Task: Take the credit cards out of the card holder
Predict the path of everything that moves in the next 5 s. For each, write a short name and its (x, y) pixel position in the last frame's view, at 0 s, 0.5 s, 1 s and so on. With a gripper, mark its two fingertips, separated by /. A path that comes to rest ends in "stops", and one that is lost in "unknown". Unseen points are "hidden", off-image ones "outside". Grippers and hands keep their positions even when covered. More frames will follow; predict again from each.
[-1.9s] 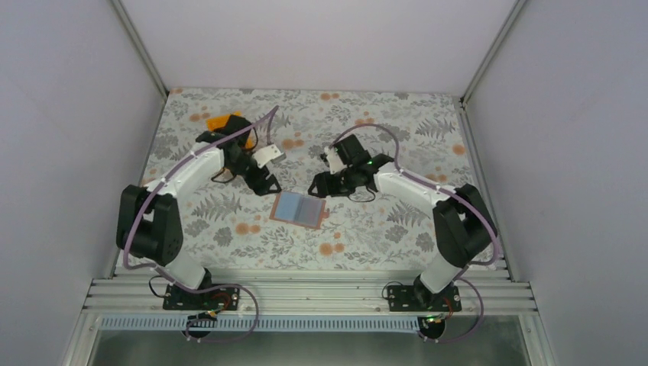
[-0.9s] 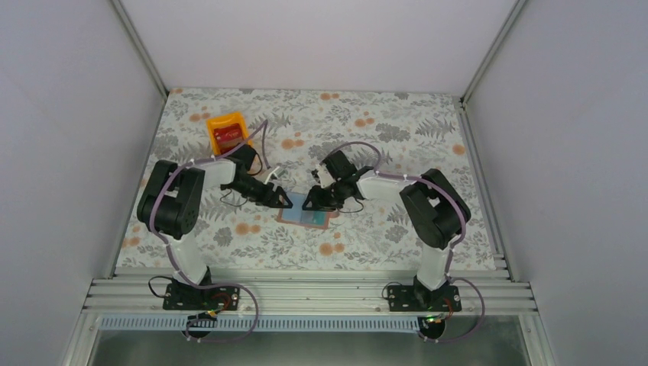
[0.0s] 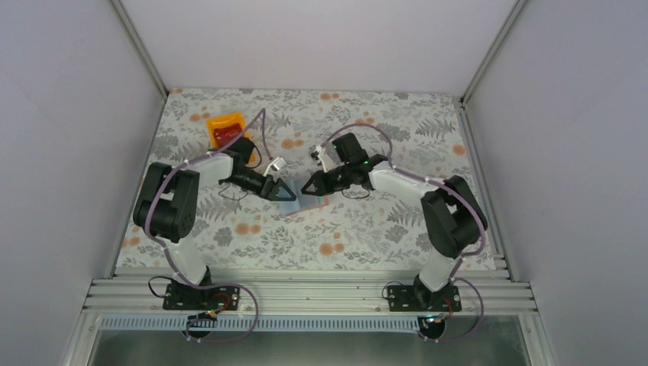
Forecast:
blue and salmon card holder: (302, 196) (296, 164) (295, 151) (288, 111) (287, 102) (283, 102) (281, 101) (280, 99) (282, 99) (286, 98) (287, 102)
robot's left gripper: (288, 196)/(296, 197) (289, 161)/(290, 171) (286, 152)/(286, 153) (274, 109)/(274, 111) (273, 98)/(274, 100) (275, 96)/(276, 98) (276, 96)/(276, 98) (276, 96)/(276, 98) (276, 97)/(276, 99) (278, 101)/(278, 103) (280, 111)/(280, 112)
robot's right gripper: (302, 192)/(303, 192) (302, 165)/(302, 165) (304, 156)/(308, 149) (321, 151)/(325, 133) (309, 139)/(314, 121) (299, 142)/(304, 126) (273, 150)/(276, 135) (272, 136)/(279, 122) (277, 122)/(288, 108) (276, 117)/(294, 101) (275, 131)/(287, 109)

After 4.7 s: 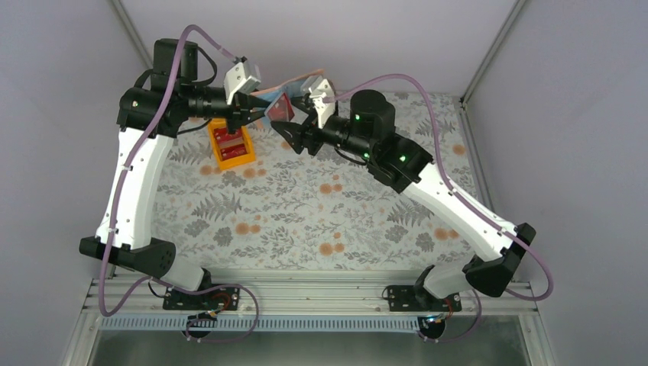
blue and salmon card holder: (289, 97) (286, 106) (283, 115) (283, 121) (291, 120) (305, 115) (303, 120) (302, 126) (302, 129) (304, 133) (305, 162)
red credit card: (281, 109) (278, 119) (275, 129) (277, 134) (289, 130) (302, 122) (299, 128) (296, 133) (297, 135) (316, 124) (337, 104)
robot's left gripper: (279, 106)/(279, 108) (280, 115)/(281, 117) (280, 119)/(280, 120) (281, 122)/(281, 123) (282, 118)/(282, 135) (284, 122)/(281, 152) (287, 135)/(286, 137) (286, 137)/(286, 139) (288, 133)/(286, 141) (284, 128)/(284, 130) (295, 173)/(295, 174)
robot's right gripper: (272, 123)/(291, 102) (278, 135)/(285, 117) (279, 144)/(281, 131) (281, 135)/(281, 134) (295, 133)/(296, 132) (310, 125)/(310, 124) (298, 138)/(299, 134) (304, 147)/(305, 141) (311, 142)/(311, 142) (326, 133)/(327, 132) (350, 113)/(350, 112)

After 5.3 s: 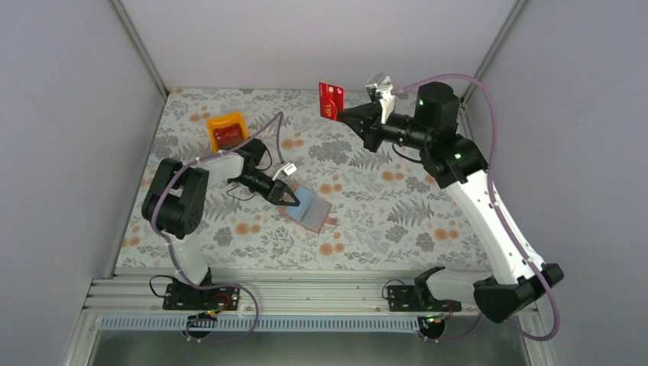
red credit card: (331, 101) (323, 109) (302, 119) (283, 132) (264, 145) (251, 154) (231, 128) (229, 134) (229, 137) (229, 141) (228, 142)
orange bin: (228, 133) (230, 138) (232, 143) (232, 143) (231, 140) (230, 139) (231, 142) stops
robot's left gripper: (297, 202)/(300, 203) (272, 179)/(284, 186) (237, 75)/(257, 117) (233, 113)/(235, 131) (251, 154)/(250, 155) (251, 157)/(251, 157) (225, 95)/(225, 95) (218, 123)/(218, 123) (227, 119)/(227, 119) (226, 128)/(226, 128) (221, 121)/(227, 133)
robot's right gripper: (339, 115)/(340, 114) (333, 121)/(334, 121) (311, 133)/(311, 133) (292, 147)/(293, 147) (270, 158)/(270, 158) (264, 165)/(267, 158) (309, 124)/(333, 113) (322, 125)/(349, 117) (327, 122)/(353, 116) stops

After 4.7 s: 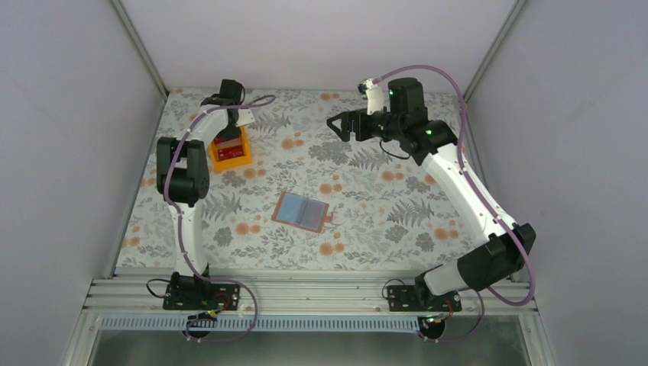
blue and salmon card holder: (302, 211) (302, 211) (302, 211) (302, 210) (303, 209) (304, 205) (302, 190) (297, 172) (297, 152) (298, 133) (298, 129)
robot's left gripper: (225, 127)/(225, 127) (220, 114)/(229, 132) (233, 108)/(250, 126) (264, 199)/(281, 201) (273, 209)/(288, 204) (283, 208)/(293, 204) (286, 204)/(297, 201) (292, 179)/(295, 184) (293, 170)/(293, 171) (287, 140)/(287, 142) (290, 137)/(290, 139)
robot's right gripper: (328, 122)/(352, 117) (328, 122)/(351, 117) (325, 165)/(338, 164) (311, 213)/(322, 214) (306, 212)/(318, 213) (300, 208)/(304, 208) (302, 192)/(303, 192) (300, 172)/(301, 172) (299, 168)/(302, 162) (323, 149)/(325, 135) (315, 133)/(319, 124)

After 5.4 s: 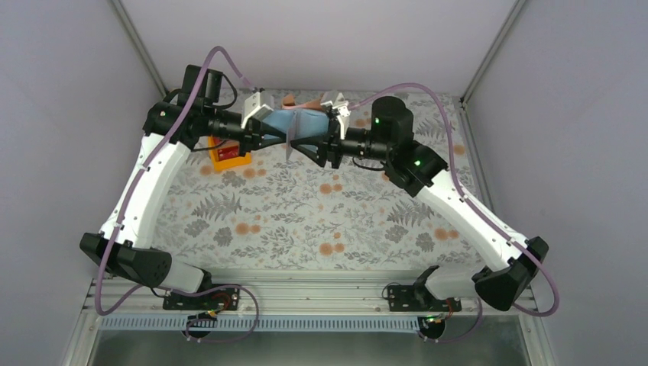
blue and salmon card holder: (296, 127) (294, 125) (297, 128) (300, 131) (301, 131) (302, 136) (304, 139) (306, 139) (308, 139) (309, 138) (308, 165)
red credit card: hidden (280, 126) (284, 131) (288, 133) (290, 135) (292, 144) (294, 148) (298, 147) (301, 145) (310, 144) (328, 133)
robot's left gripper: (290, 136)/(290, 138) (287, 134)/(288, 138) (285, 135)/(281, 162) (290, 142)/(290, 142) (288, 133)/(288, 133) (290, 141)/(290, 142) (289, 148)/(289, 148) (290, 145)/(289, 152) (290, 148)/(290, 148) (291, 147)/(291, 148) (294, 168)/(294, 168)
robot's right gripper: (291, 144)/(299, 129) (289, 125)/(290, 124) (308, 127)/(309, 126) (302, 146)/(304, 140) (342, 117)/(353, 107) (305, 151)/(307, 144) (302, 152)/(302, 151) (307, 151)/(307, 150) (313, 149)/(313, 149) (323, 146)/(323, 146) (348, 131)/(349, 130)

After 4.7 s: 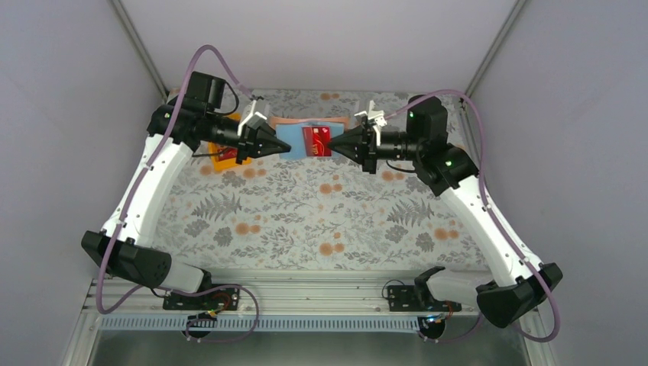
blue and salmon card holder: (309, 138) (308, 184) (306, 206) stops
red credit card: (317, 142) (335, 127) (335, 120) (327, 118) (316, 118) (298, 119) (277, 129) (258, 129) (236, 111) (230, 129) (229, 136)
robot's left gripper: (290, 147)/(290, 147) (300, 193)/(300, 193) (293, 203)/(301, 205) (280, 147)/(288, 162) (253, 77)/(267, 116) (273, 124)/(272, 130) (273, 132)/(270, 135) (263, 129)/(263, 129) (229, 106)/(229, 106) (218, 118)/(218, 118) (225, 128)/(225, 128)
robot's right gripper: (329, 145)/(329, 144) (354, 121)/(354, 121) (346, 119)/(346, 118) (336, 118)/(336, 117) (328, 110)/(328, 110) (309, 113)/(309, 113) (283, 124)/(284, 124) (276, 127)/(282, 124) (315, 113)/(338, 107) (325, 121)/(348, 117) (330, 118)/(354, 114)

